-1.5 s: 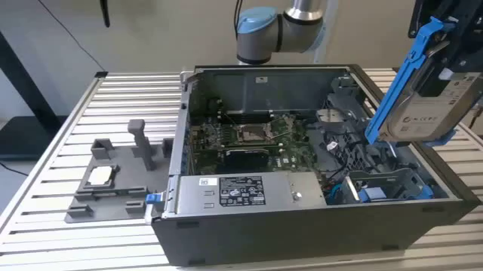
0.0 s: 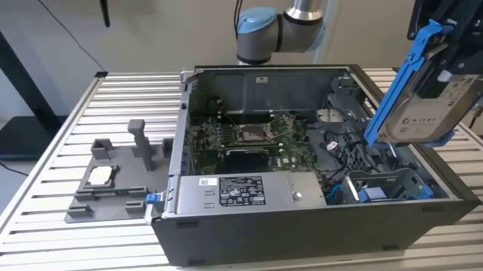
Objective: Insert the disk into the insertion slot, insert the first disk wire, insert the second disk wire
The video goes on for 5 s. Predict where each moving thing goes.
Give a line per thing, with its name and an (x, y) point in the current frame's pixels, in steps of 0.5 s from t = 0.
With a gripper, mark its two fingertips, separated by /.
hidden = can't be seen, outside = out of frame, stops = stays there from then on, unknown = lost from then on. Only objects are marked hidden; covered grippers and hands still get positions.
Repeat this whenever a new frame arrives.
hard disk in blue caddy: (437, 90) (435, 95) (433, 100) (432, 105) (431, 110) (429, 114) (427, 119) (425, 124) (423, 128) (421, 131) (419, 133)
gripper: (415, 85)/(427, 95) (413, 89)/(424, 100) (411, 94)/(422, 105) (410, 99)/(421, 110) (409, 104)/(420, 116) (409, 109)/(420, 121) (407, 115)/(417, 127) (405, 120)/(415, 132) (403, 124)/(414, 136) stops

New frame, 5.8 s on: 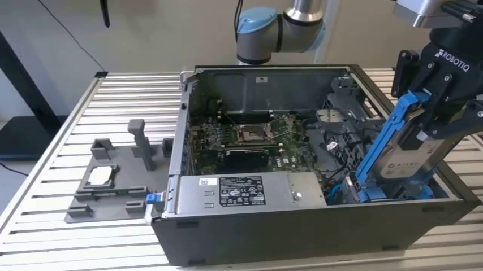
hard disk in blue caddy: (417, 141) (415, 143) (414, 146) (413, 146) (412, 145) (410, 146) (408, 148) (407, 150) (405, 154) (402, 159) (399, 164)
gripper: (399, 133)/(409, 145) (398, 138)/(408, 150) (396, 139)/(406, 152) (395, 139)/(404, 151) (395, 138)/(404, 150) (394, 138)/(403, 150) (392, 139)/(401, 151) (391, 140)/(400, 152) (389, 144)/(397, 156) (386, 148)/(394, 160) (383, 152)/(391, 165)

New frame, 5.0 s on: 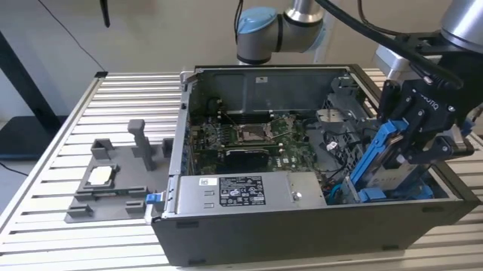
hard disk in blue caddy: (399, 164) (398, 167) (397, 168) (397, 168) (384, 190) (377, 203) stops
gripper: (383, 152)/(391, 165) (381, 155)/(389, 168) (381, 156)/(389, 168) (381, 156)/(389, 168) (379, 152)/(391, 171) (377, 148)/(394, 173) (377, 146)/(394, 171) (381, 138)/(397, 163) (384, 134)/(401, 159) (389, 133)/(407, 158) (397, 133)/(416, 158)

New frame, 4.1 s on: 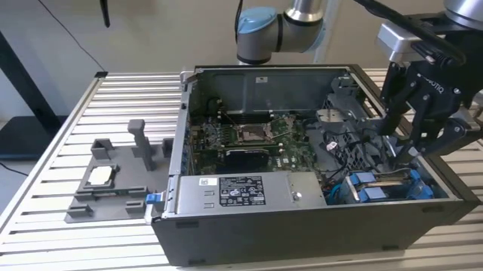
gripper: (385, 134)/(402, 159) (390, 133)/(408, 158) (399, 133)/(418, 158) (407, 134)/(426, 158) (404, 134)/(423, 159) (403, 134)/(421, 158) (402, 133)/(420, 157) (401, 132)/(419, 156) (400, 132)/(419, 155) (400, 132)/(418, 155) (403, 136)/(414, 152)

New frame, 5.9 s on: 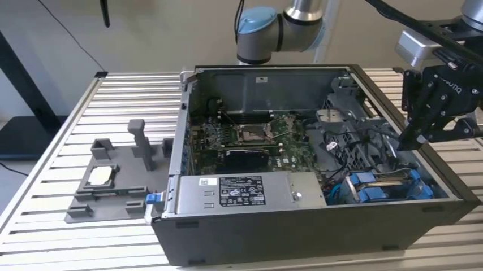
gripper: (406, 142)/(410, 147) (406, 142)/(410, 146) (406, 143)/(409, 148) (405, 147)/(409, 151) (404, 151)/(408, 155) (403, 154)/(407, 159) (403, 157)/(406, 162) (402, 160)/(406, 164) (401, 162)/(405, 167) stops

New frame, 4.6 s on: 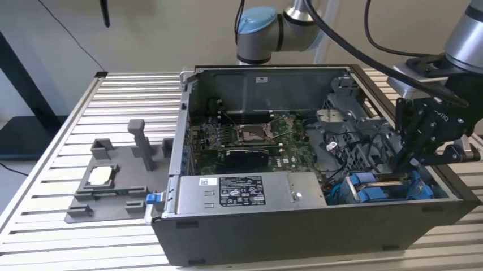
gripper: (400, 164)/(404, 169) (400, 165)/(403, 170) (399, 166)/(402, 171) (399, 167)/(402, 171) (398, 167)/(402, 172) (398, 168)/(401, 173) (397, 170)/(400, 174) (397, 170)/(400, 174) (396, 167)/(402, 175) (401, 160)/(407, 168) (405, 153)/(411, 162)

